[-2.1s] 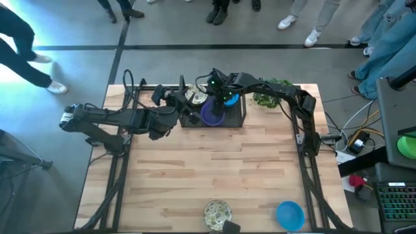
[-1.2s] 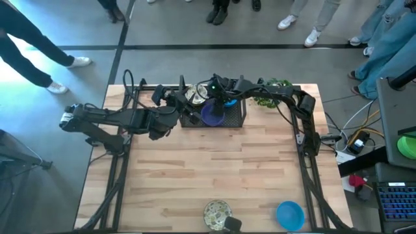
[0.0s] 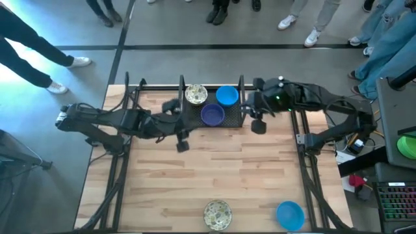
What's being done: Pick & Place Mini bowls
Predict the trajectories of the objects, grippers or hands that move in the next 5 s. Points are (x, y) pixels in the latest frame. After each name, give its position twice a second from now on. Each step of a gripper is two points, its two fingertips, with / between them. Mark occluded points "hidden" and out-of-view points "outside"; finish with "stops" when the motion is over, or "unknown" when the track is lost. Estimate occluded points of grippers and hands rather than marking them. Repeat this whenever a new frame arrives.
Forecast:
robot's left gripper: (196, 118)/(198, 125) (201, 150)/(200, 156) (197, 163)/(196, 169) (199, 177)/(198, 183) (209, 193)/(209, 199) (213, 197)/(213, 203) (214, 198)/(215, 204) stops
robot's right gripper: (238, 110)/(239, 107) (246, 118)/(245, 115) (248, 125)/(248, 122) (250, 129)/(249, 126) stops

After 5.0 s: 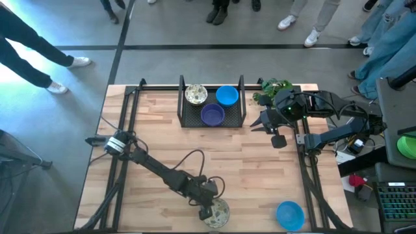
white patterned mini bowl: (216, 213) (214, 214) (217, 215) (218, 200) (210, 168) (204, 135) (199, 106) (198, 94) (198, 87) stops
robot's left gripper: (213, 201)/(214, 204) (214, 203)/(214, 203) (217, 204)/(217, 204) (216, 191)/(216, 191) (207, 160)/(207, 160) (202, 126)/(202, 127) (195, 95)/(195, 95) (194, 80)/(194, 80) stops
robot's right gripper: (252, 131)/(251, 128) (252, 131)/(251, 128) (252, 131)/(251, 128) (252, 131)/(251, 128) (252, 131)/(251, 128) (249, 129)/(248, 126) (246, 127)/(245, 124) (244, 122)/(244, 119) (244, 120)/(244, 117) stops

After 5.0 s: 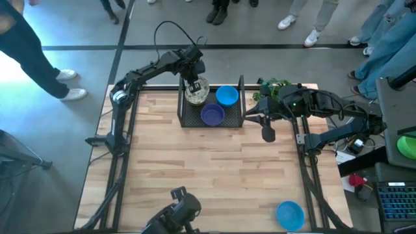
robot's left gripper: (195, 79)/(195, 79) (195, 82)/(195, 82) (194, 85)/(194, 85) (194, 85)/(194, 86) (194, 84)/(195, 86) (195, 82)/(195, 85) (195, 73)/(196, 76) (198, 71)/(198, 73) (209, 95)/(209, 95) (209, 117)/(209, 117) (208, 126)/(208, 126)
robot's right gripper: (244, 119)/(244, 116) (244, 119)/(244, 116) (244, 119)/(244, 116) (244, 118)/(244, 115) (244, 117)/(244, 114) (244, 117)/(244, 114) (244, 117)/(244, 114) (248, 119)/(248, 116) (266, 133)/(266, 130) (290, 160)/(289, 157) (293, 176)/(291, 173)

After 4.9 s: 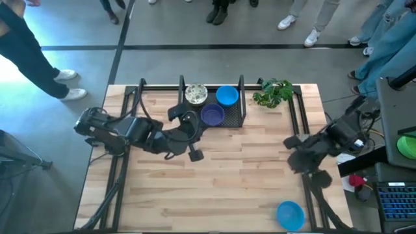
light blue mini bowl: (290, 216) (290, 216) (290, 216) (290, 216) (290, 216) (290, 216) (288, 215) (276, 194) (264, 173) (248, 140) (232, 109)
robot's left gripper: (208, 125)/(208, 125) (208, 130)/(208, 130) (208, 133)/(208, 133) (208, 137)/(208, 137) (208, 138)/(208, 138) (208, 138)/(208, 138) (208, 138)/(208, 138) (208, 138)/(208, 138) (208, 137)/(208, 137) (207, 134)/(207, 134) (206, 129)/(206, 129)
robot's right gripper: (295, 174)/(293, 171) (291, 185)/(289, 183) (289, 196)/(287, 193) (288, 200)/(285, 194) (285, 208)/(281, 202) (284, 210)/(281, 206) (282, 209)/(282, 209) (281, 205)/(281, 205) (267, 172)/(267, 172) (250, 128)/(250, 128) (235, 97)/(235, 97)

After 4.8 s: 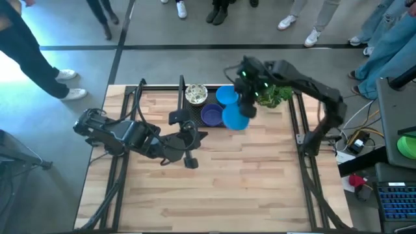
light blue mini bowl: (236, 116) (226, 98) (228, 91) (228, 92) (228, 93) stops
robot's left gripper: (207, 133)/(207, 133) (207, 127)/(207, 127) (207, 127)/(207, 127) (207, 126)/(207, 126) (207, 126)/(207, 126) (207, 126)/(207, 126) (207, 126)/(207, 126) (207, 126)/(207, 126) (207, 126)/(207, 126) (207, 126)/(207, 126) (202, 120)/(202, 120)
robot's right gripper: (238, 107)/(239, 107) (228, 90)/(228, 90) (230, 80)/(230, 80) (230, 81)/(230, 81) (230, 84)/(230, 84) (230, 86)/(230, 83) (230, 84)/(231, 80) (226, 79)/(227, 75) (226, 81)/(227, 78) (227, 83)/(227, 81) (226, 74)/(226, 73)

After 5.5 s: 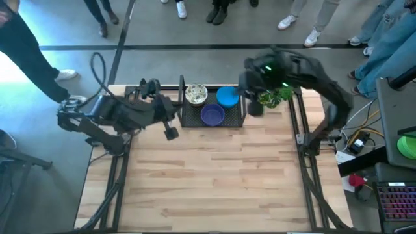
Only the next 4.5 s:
robot's left gripper: (186, 103)/(186, 103) (178, 106)/(178, 106) (156, 105)/(156, 105) (140, 103)/(140, 103) (131, 102)/(131, 102) (123, 101)/(123, 101) (116, 102)/(116, 102) (134, 111)/(134, 111) (152, 123)/(152, 123) (158, 131)/(158, 131)
robot's right gripper: (232, 92)/(232, 92) (260, 120)/(260, 120) (283, 123)/(283, 123) (305, 122)/(305, 122) (318, 118)/(318, 118) (328, 116)/(328, 116) (330, 116)/(330, 116) (310, 122)/(310, 122) (289, 131)/(289, 131) (276, 135)/(276, 135)

